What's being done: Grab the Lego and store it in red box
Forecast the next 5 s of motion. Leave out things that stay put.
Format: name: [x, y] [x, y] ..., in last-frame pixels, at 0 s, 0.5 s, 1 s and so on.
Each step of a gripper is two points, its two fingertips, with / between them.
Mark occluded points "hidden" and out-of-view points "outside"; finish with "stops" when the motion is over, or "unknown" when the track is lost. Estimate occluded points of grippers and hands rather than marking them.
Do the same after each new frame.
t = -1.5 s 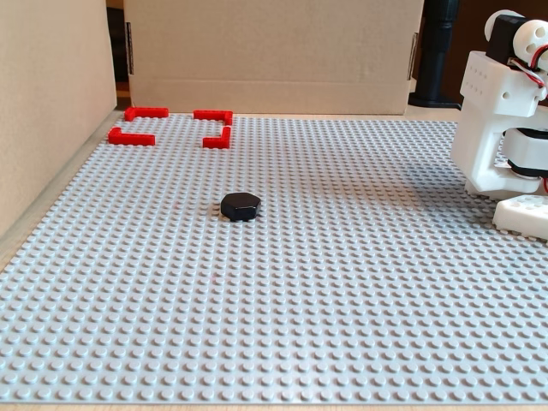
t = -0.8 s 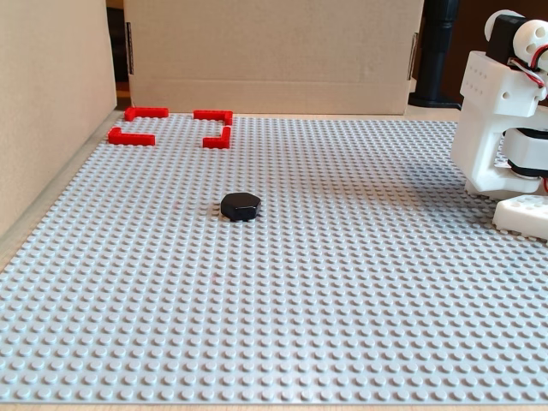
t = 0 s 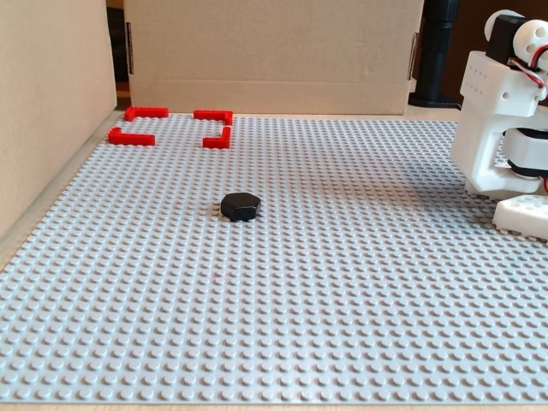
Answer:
black hexagonal Lego piece: [241, 206] [241, 206] [241, 206] [241, 206] [241, 206] [241, 206] [241, 206] [241, 206] [241, 206] [243, 207] [255, 209]
white robot gripper: outside outside outside outside [331, 15]/[319, 10] [266, 163]/[255, 152] [248, 201]/[230, 183] [247, 203]/[231, 184] [252, 205]/[237, 186] [251, 210]/[237, 190] [254, 219]/[240, 197]

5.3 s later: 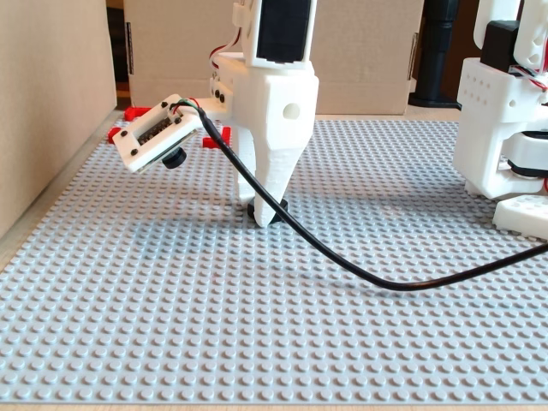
black hexagonal Lego piece: [268, 211] [269, 211] [271, 211] hidden [216, 41] [198, 72] [189, 101] [191, 97] [193, 112] [194, 127] [194, 127]
white robot gripper: [262, 225]/[246, 203] [270, 224]/[254, 203] [278, 223]/[263, 204] outside [208, 47]/[219, 38] [189, 79]/[202, 69] [180, 109]/[193, 98] [181, 104]/[194, 94] [182, 99]/[201, 87] outside outside

